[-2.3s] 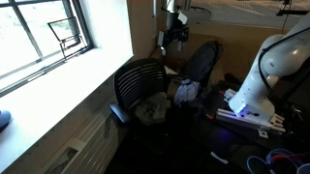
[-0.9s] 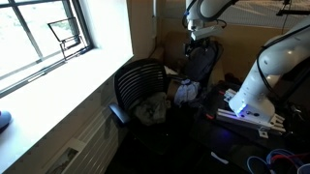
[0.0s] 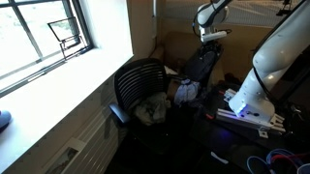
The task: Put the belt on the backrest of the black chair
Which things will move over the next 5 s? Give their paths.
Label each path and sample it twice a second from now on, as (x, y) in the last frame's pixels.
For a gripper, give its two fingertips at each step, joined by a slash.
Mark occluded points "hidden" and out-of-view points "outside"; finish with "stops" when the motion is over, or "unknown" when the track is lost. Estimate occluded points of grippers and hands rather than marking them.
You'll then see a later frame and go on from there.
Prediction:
gripper: (216, 59)/(204, 62) (208, 63)/(196, 66) (198, 64)/(188, 62) (196, 71)/(189, 67) (197, 74)/(189, 72) (198, 76)/(190, 75) (199, 77)/(190, 77) (199, 81)/(191, 82) (197, 82)/(192, 83) (194, 83)/(193, 83) (187, 73)/(187, 73)

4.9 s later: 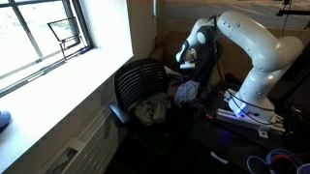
brown leather belt: (179, 78) (177, 70) (175, 61) (165, 51) (155, 41) (147, 34) (146, 39) (144, 45) (157, 50) (174, 53) (163, 48)
gripper: (190, 78)/(190, 78) (181, 61)/(181, 61) (179, 50)/(179, 50) (173, 47)/(172, 46) (153, 30)/(153, 30) (136, 13)/(136, 13) (134, 21)/(134, 20) (122, 29)/(121, 29) (160, 45)/(160, 44) (166, 43)/(165, 43) (149, 30)/(149, 30)

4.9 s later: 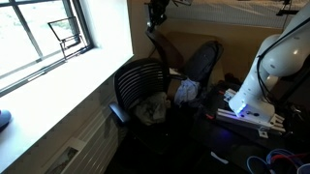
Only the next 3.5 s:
brown leather belt: (165, 49) (151, 39) (138, 29) (121, 44) (139, 51) (157, 49) (165, 61) (169, 68)
gripper: (150, 33)/(149, 33) (159, 9)/(159, 8) (130, 7)/(129, 7) (110, 26)/(110, 25) (135, 42)/(135, 42) (155, 44)/(155, 44) (166, 60)/(165, 60) (170, 68)/(170, 68)

